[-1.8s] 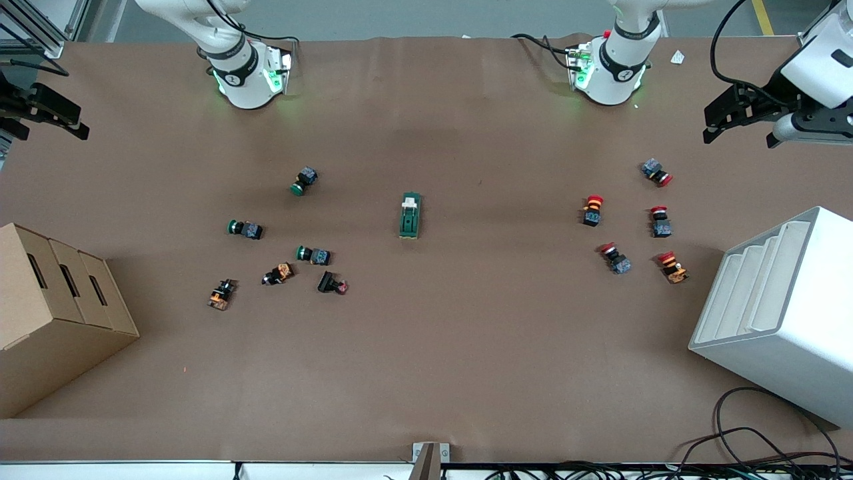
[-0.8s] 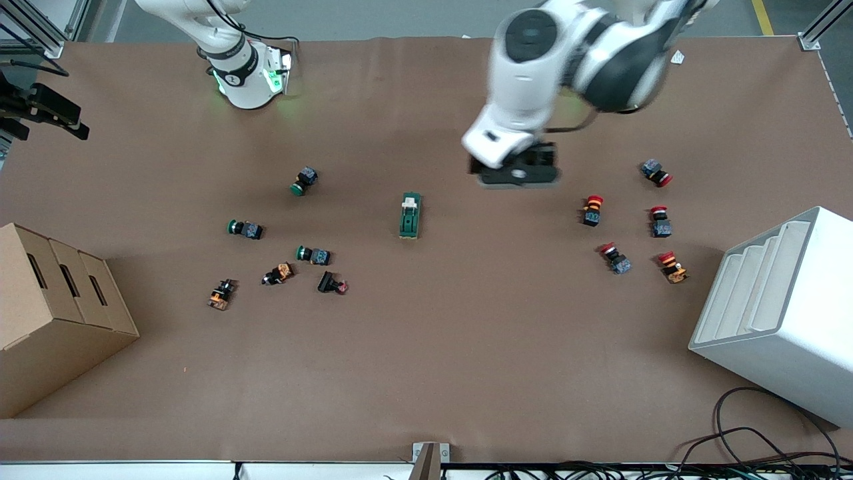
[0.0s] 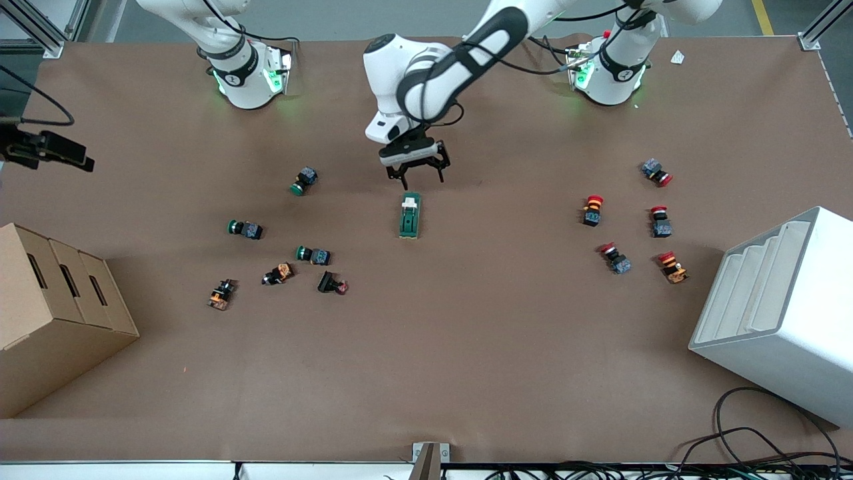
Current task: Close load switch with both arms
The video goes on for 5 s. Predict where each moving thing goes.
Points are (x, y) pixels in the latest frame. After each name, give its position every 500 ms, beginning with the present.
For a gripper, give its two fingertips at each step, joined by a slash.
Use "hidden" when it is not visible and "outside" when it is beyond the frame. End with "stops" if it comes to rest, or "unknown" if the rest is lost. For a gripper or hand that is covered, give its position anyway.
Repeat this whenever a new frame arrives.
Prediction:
white load switch lever: (409, 203) (409, 203) (409, 203) (409, 203) (409, 203) (409, 203) (409, 203) (409, 203) (409, 203) (409, 210) (407, 225)
robot's left gripper: (407, 188)/(440, 181) (394, 192)/(427, 188) (393, 196)/(425, 196) stops
robot's right gripper: (39, 164)/(90, 166) (73, 180)/(118, 184) (197, 212)/(235, 223) (282, 222)/(316, 237) (350, 218)/(380, 234) (380, 208)/(407, 223) (398, 205)/(424, 218) (402, 202)/(427, 215) (409, 200)/(433, 214) (409, 202)/(433, 217) (409, 222)/(433, 239)

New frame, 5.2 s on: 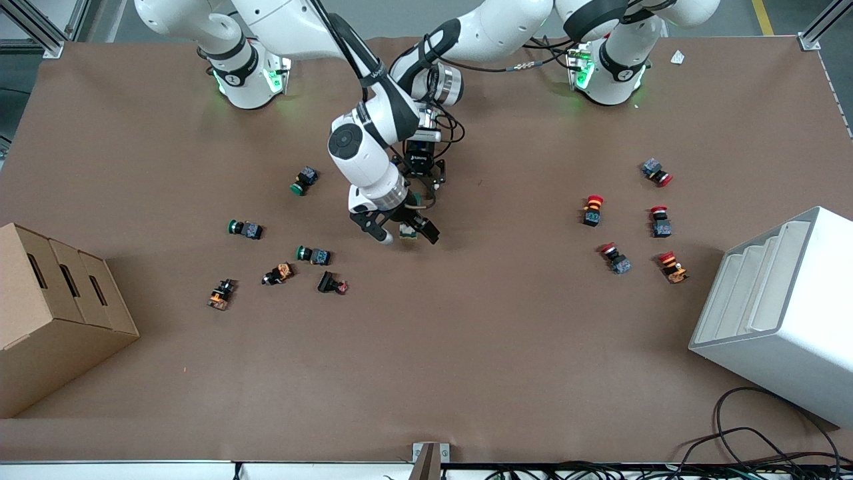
robot's left gripper: (400, 196)/(431, 199) (400, 195)/(431, 198) (400, 195)/(432, 198) (401, 195)/(432, 198) (405, 197)/(436, 195) (406, 199)/(438, 191) (420, 223)/(457, 208) (481, 250)/(520, 228) (561, 275)/(605, 257) (618, 275)/(667, 265) (678, 232)/(735, 225)
robot's right gripper: (411, 224)/(435, 240) (411, 231)/(435, 247) (407, 239)/(431, 256) (381, 257)/(407, 275) (323, 272)/(355, 289) (254, 268)/(291, 279) (150, 242)/(195, 245) (81, 221)/(130, 222) (56, 219)/(107, 222) (50, 212)/(102, 214) (29, 175)/(84, 177)

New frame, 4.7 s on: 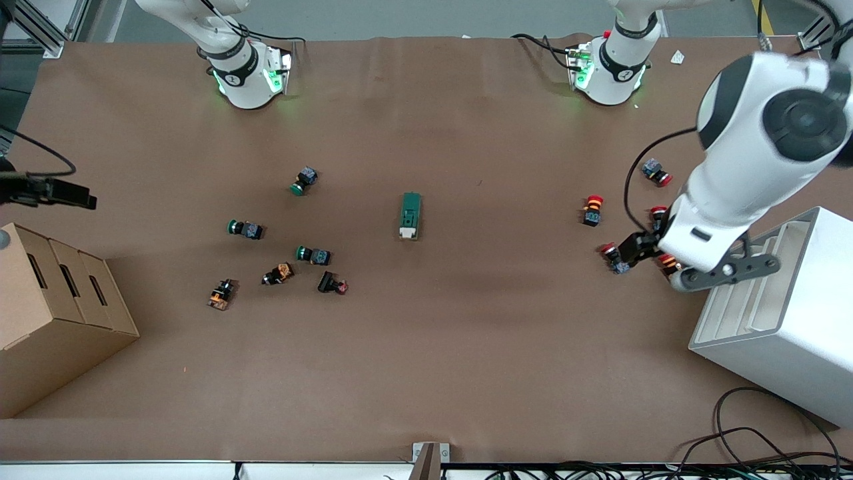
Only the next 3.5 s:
robot's left gripper: (633, 261)/(684, 251) (705, 212)/(765, 207) (738, 184)/(798, 185) (735, 164)/(795, 165) (726, 162)/(786, 163) (725, 160)/(785, 161) (712, 160)/(771, 163) (718, 157)/(779, 160)
robot's right gripper: (38, 200)/(92, 202) (25, 159)/(79, 162) (19, 134)/(73, 137) stops

